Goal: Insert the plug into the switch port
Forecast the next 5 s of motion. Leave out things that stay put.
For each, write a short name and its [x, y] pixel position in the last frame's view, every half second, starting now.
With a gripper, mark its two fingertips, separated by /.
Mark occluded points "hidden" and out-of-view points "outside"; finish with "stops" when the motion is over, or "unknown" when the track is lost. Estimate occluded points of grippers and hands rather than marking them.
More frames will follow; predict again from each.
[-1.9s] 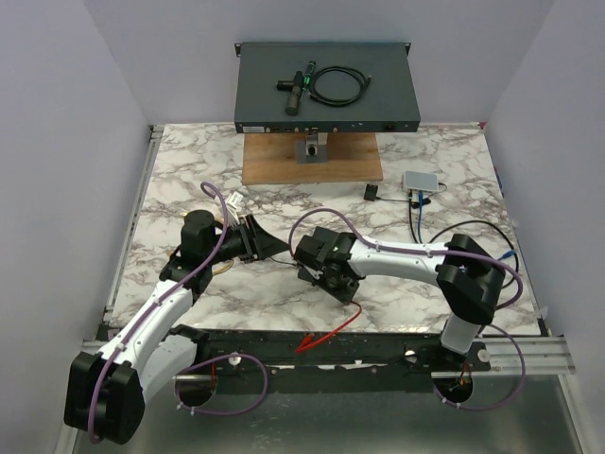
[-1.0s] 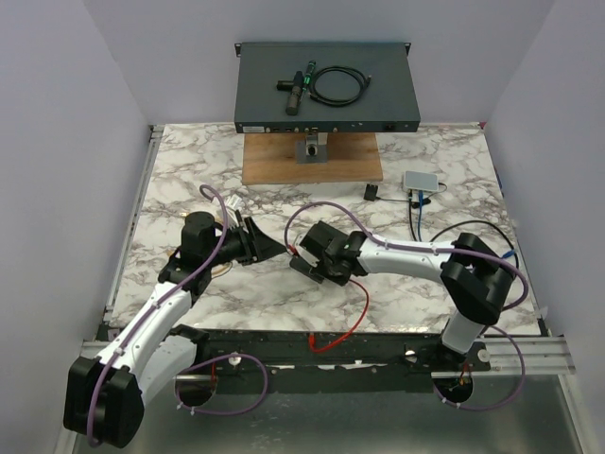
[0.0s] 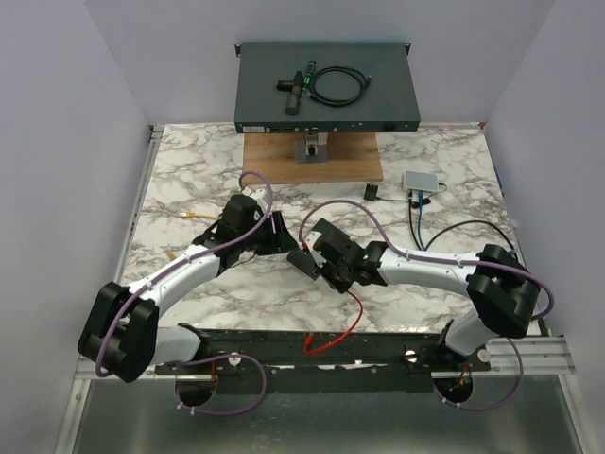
robot's left gripper: [284, 244]/[296, 243] [282, 248]/[296, 247] [286, 250]/[298, 249] [290, 252]/[299, 251] stops
robot's right gripper: [333, 284]/[333, 283] [331, 284]/[332, 283] [328, 282]/[329, 281] [327, 281]/[328, 280] [327, 281]/[328, 280] [326, 282]/[327, 281] [326, 281]/[327, 281] [328, 279]/[329, 278] [331, 277]/[332, 276] [329, 273]/[330, 272] [326, 270]/[327, 269]

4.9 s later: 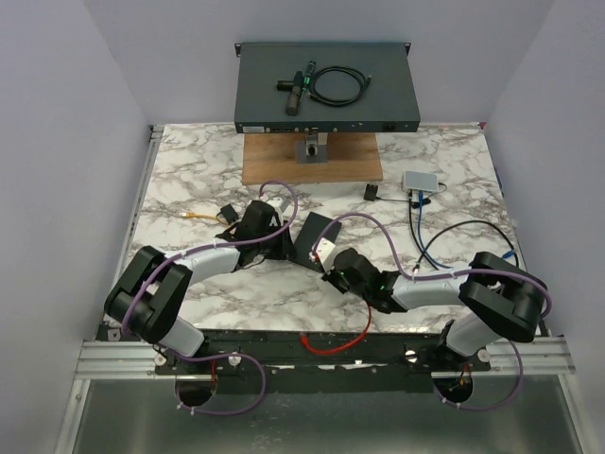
black network switch: [316, 242] [311, 245] [309, 248] [312, 253] [312, 256] [311, 254] [310, 249] [308, 244] stops
red ethernet cable: [345, 318] [343, 319] [342, 322] [343, 327] [340, 330] [337, 329] [334, 326] [330, 324] stops
robot's left gripper: [294, 253]/[298, 253] [290, 255]/[294, 255] [288, 260]/[292, 260] [290, 265]/[294, 266] [290, 272]/[298, 274] [283, 265]/[298, 268] [273, 257]/[290, 258] [255, 251]/[277, 252] [243, 251]/[273, 250] [214, 256]/[243, 248] [182, 262]/[208, 251]
robot's right gripper: [327, 270]/[328, 269] [323, 270]/[324, 269] [320, 275]/[321, 274] [325, 281]/[325, 280] [328, 287]/[328, 286] [325, 278]/[326, 277] [324, 273]/[325, 272] [311, 267]/[315, 261] [291, 249]/[313, 226] [257, 245]/[278, 225] [222, 257]/[237, 244]

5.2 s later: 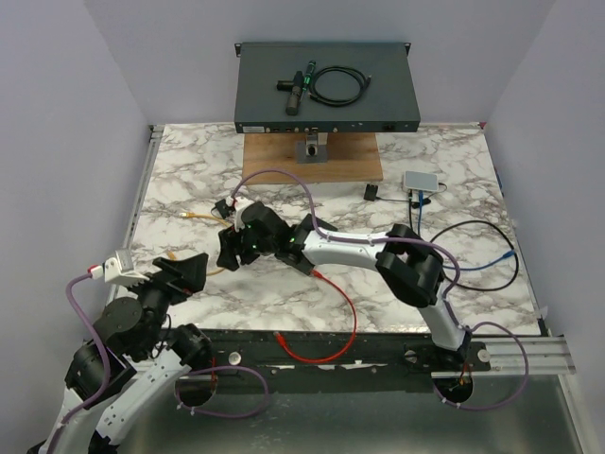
yellow ethernet cable: [208, 246] [208, 246] [208, 246] [208, 246] [210, 262] [217, 259] [232, 242] [258, 235] [288, 233] [319, 244] [334, 253]
robot's left gripper: [178, 265]/[204, 254] [176, 268]/[204, 258] [175, 268]/[204, 259] [172, 268]/[201, 258] [171, 268]/[200, 259] [168, 269]/[198, 258] [170, 266]/[199, 257] [180, 260]/[208, 252] [199, 247]/[222, 244] [237, 235]/[250, 236] [254, 234]/[260, 236]
robot's right gripper: [219, 263]/[233, 253] [224, 253]/[238, 247] [226, 250]/[238, 246] [232, 248]/[236, 246] [234, 248]/[234, 248] [240, 241]/[240, 241] [255, 226]/[255, 226] [285, 220]/[285, 220] [318, 218]/[318, 218] [352, 225]/[352, 225] [363, 234]/[363, 234]

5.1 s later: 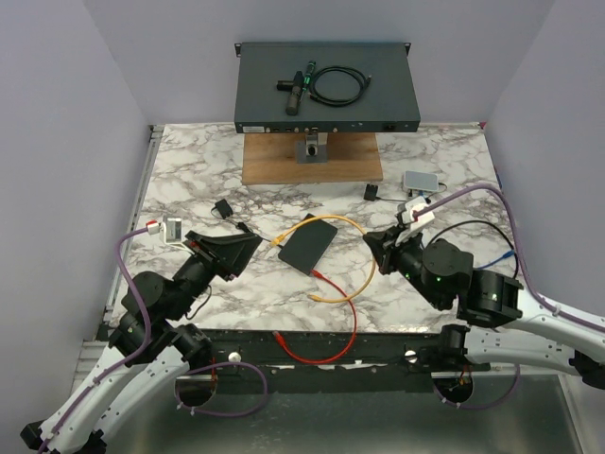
yellow ethernet cable: [337, 254] [336, 254] [334, 252] [332, 249] [327, 248] [325, 261] [331, 290] [329, 304] [330, 309] [333, 312] [336, 315]
robot's left gripper: [254, 234]/[260, 236] [260, 236]/[265, 238] [264, 237]/[267, 239] [267, 239]/[267, 239] [268, 239]/[268, 239] [284, 248]/[284, 248] [294, 265]/[294, 265] [297, 279]/[297, 279] stops
robot's right gripper: [365, 233]/[365, 233] [365, 231]/[365, 231] [364, 229]/[364, 229] [364, 227]/[364, 227] [358, 232]/[358, 232] [338, 252]/[352, 242] [319, 263]/[330, 244] [306, 288]/[307, 268] [304, 288]/[304, 273] [302, 289]/[302, 275] [301, 284]/[301, 275]

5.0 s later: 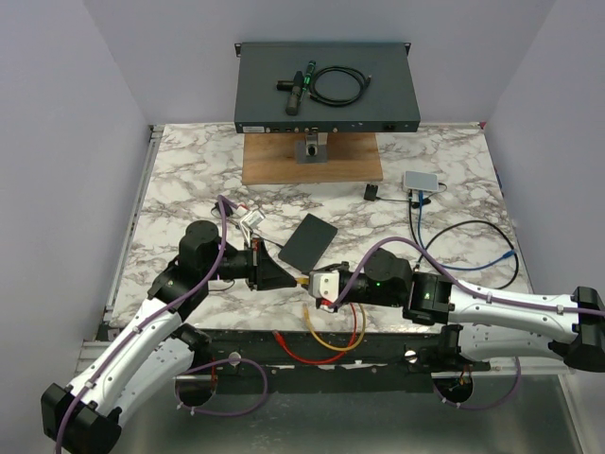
yellow ethernet cable: [336, 315] [336, 315] [337, 314] [337, 313] [337, 306] [335, 304] [333, 302] [331, 300] [330, 299] stops
robot's left gripper: [297, 281]/[297, 281] [296, 280]/[296, 280] [295, 279]/[297, 281] [286, 256]/[298, 260] [277, 236]/[295, 236] [288, 222]/[304, 221] [287, 225]/[302, 224] [290, 228]/[302, 228] stops
robot's right gripper: [301, 284]/[301, 275] [301, 282]/[301, 278] [301, 281]/[301, 279] [313, 269]/[313, 268] [332, 254]/[333, 253] [346, 265]/[346, 264] [339, 264]/[340, 263] [329, 260]/[330, 259] stops

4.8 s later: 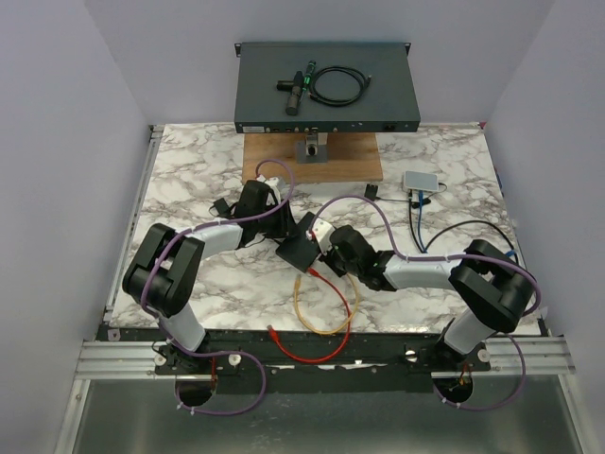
black network switch: [304, 242] [304, 242] [304, 242] [303, 241] [302, 240] [303, 240] [303, 238] [303, 238] [305, 242] [314, 257] [309, 264]
red ethernet cable: [321, 326] [321, 326] [321, 326] [319, 326] [315, 325] [315, 325] [316, 324] [321, 323] [329, 323] [332, 340] [333, 343]
yellow ethernet cable: [327, 298] [325, 298] [325, 298] [323, 297] [320, 296] [320, 295] [320, 293] [323, 291] [329, 293] [338, 310] [337, 317]
robot's left gripper: [292, 231]/[300, 231] [292, 231]/[299, 231] [292, 231]/[299, 231] [292, 230]/[299, 230] [292, 229]/[298, 228] [294, 229]/[298, 229] [294, 228]/[298, 228] [294, 231]/[298, 231] [296, 236]/[300, 236] [304, 249]/[307, 250] [295, 256]/[308, 257]
robot's right gripper: [326, 259]/[326, 258] [326, 259]/[326, 258] [325, 258]/[326, 257] [323, 258]/[324, 257] [320, 257]/[321, 256] [323, 254]/[324, 254] [322, 252]/[323, 251] [323, 250]/[324, 249] [326, 253]/[326, 253] [335, 272]/[335, 271] [332, 274]/[333, 274]

